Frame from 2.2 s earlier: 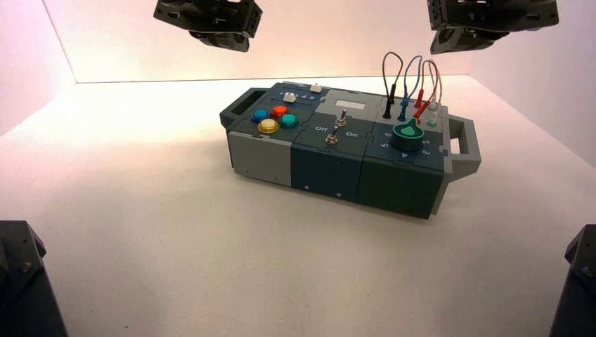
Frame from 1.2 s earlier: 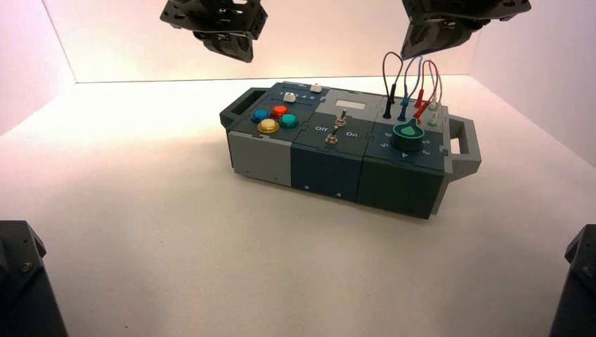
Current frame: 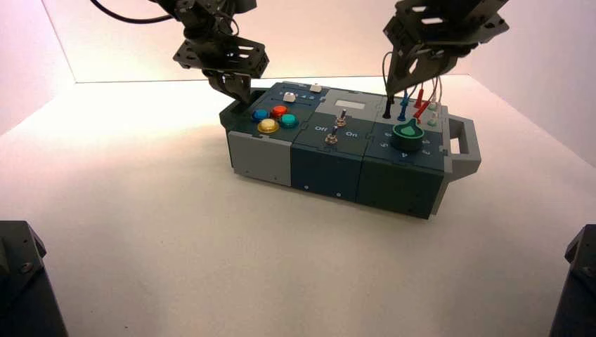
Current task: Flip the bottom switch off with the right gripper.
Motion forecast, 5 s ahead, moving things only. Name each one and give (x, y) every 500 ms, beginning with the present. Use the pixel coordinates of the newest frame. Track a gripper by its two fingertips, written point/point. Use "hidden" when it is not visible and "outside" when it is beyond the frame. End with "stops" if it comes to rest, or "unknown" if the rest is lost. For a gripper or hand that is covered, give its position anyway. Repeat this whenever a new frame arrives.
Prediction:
robot's right gripper: (396, 90)/(396, 90) (364, 119)/(365, 119) (351, 135)/(351, 135) (347, 129)/(347, 129) (344, 125)/(344, 125) (343, 124)/(343, 124) (340, 133)/(340, 133) (329, 117)/(330, 117) (331, 117)/(331, 116) (335, 123)/(335, 122) (325, 115)/(325, 115)

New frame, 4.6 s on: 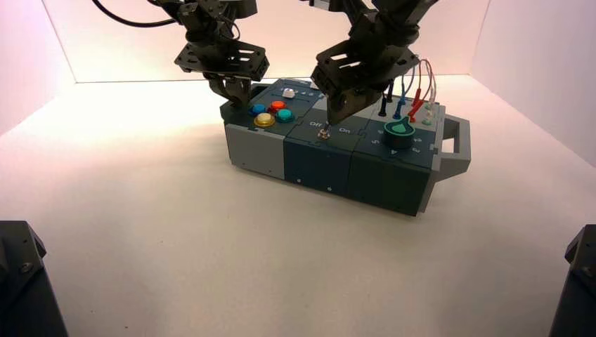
robot's right gripper: (333, 122)/(333, 122) (331, 118)/(331, 118) (348, 124)/(349, 123) (340, 126)/(340, 126) (331, 126)/(331, 126) (329, 127)/(329, 127) (336, 134)/(337, 134) (332, 128)/(332, 128) (328, 129)/(328, 129) (320, 113)/(320, 113) (317, 110)/(318, 110)

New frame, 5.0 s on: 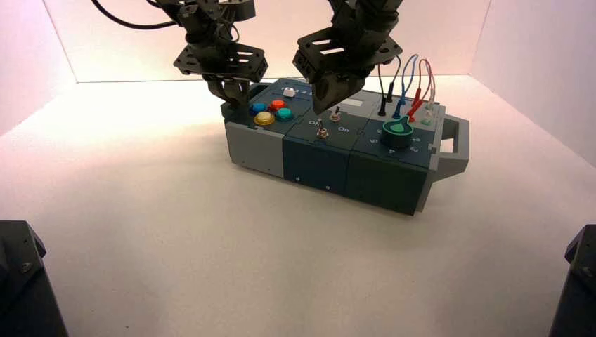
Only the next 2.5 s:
robot's left gripper: (248, 105)/(248, 105) (248, 105)/(248, 105) (250, 92)/(250, 92) (242, 64)/(242, 64) (222, 52)/(222, 52) (214, 52)/(214, 52)
robot's right gripper: (317, 110)/(318, 110) (328, 113)/(328, 113) (335, 106)/(335, 106) (336, 94)/(336, 94) (373, 49)/(373, 49) (409, 36)/(409, 36)

